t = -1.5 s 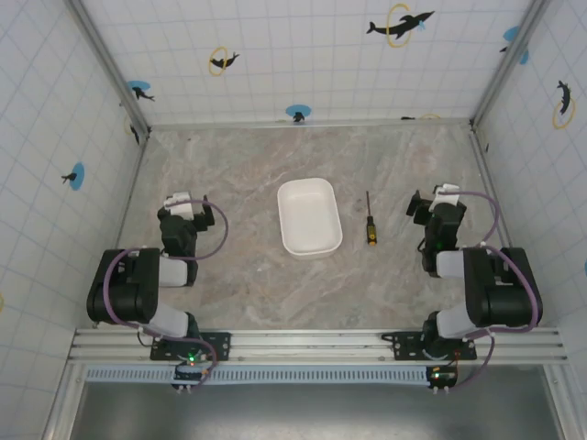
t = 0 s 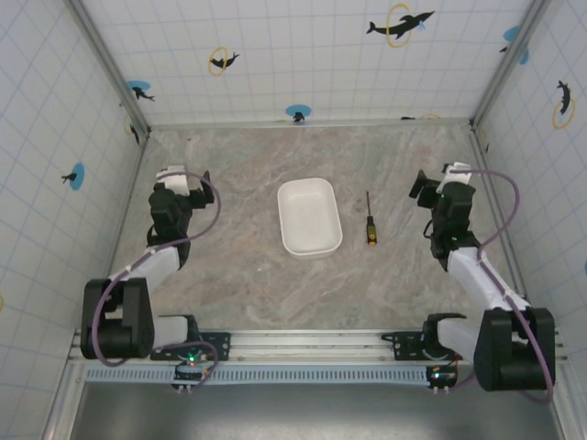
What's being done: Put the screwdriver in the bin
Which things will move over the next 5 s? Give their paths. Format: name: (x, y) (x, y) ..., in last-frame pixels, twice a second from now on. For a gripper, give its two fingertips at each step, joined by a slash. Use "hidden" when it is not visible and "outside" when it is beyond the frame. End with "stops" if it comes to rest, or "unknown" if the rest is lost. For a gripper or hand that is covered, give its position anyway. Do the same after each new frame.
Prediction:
black and yellow screwdriver: (371, 223) (371, 223) (371, 223) (371, 223) (371, 223) (364, 207) (355, 187) (341, 177) (312, 205) (313, 223) (313, 225)
robot's left gripper: (175, 175)/(207, 174) (208, 196)/(234, 193) (216, 210)/(241, 206) (220, 214)/(244, 210) (224, 216)/(248, 213) stops
robot's right gripper: (420, 172)/(454, 180) (381, 208)/(412, 213) (368, 227)/(397, 231) (365, 228)/(388, 230) (363, 231)/(380, 231) (368, 231)/(375, 231) (366, 229)/(374, 229) (335, 190)/(343, 190) (311, 218)/(318, 219) (312, 235)/(319, 235) (312, 237)/(319, 237)

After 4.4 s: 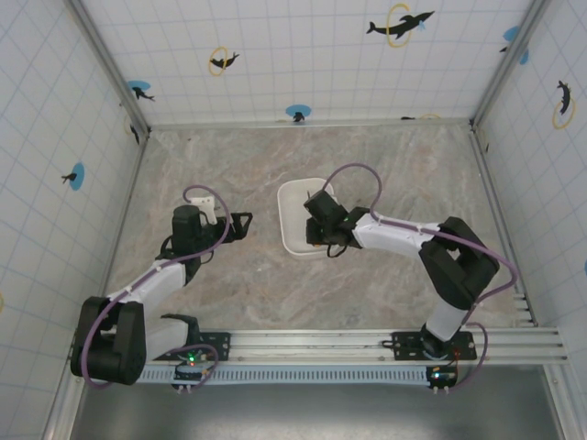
robot's left gripper: (227, 219)/(250, 216) (227, 219)/(250, 215) (227, 219)/(250, 216) (225, 219)/(249, 216) (211, 192)/(239, 191) (181, 192)/(214, 188) (176, 196)/(209, 194) stops
robot's right gripper: (311, 233)/(319, 233) (312, 237)/(319, 238) (308, 236)/(320, 236) (305, 228)/(322, 228) (321, 209)/(346, 202) (410, 202)/(436, 203) (420, 205)/(446, 208) (418, 198)/(443, 202) (420, 192)/(449, 198) stops

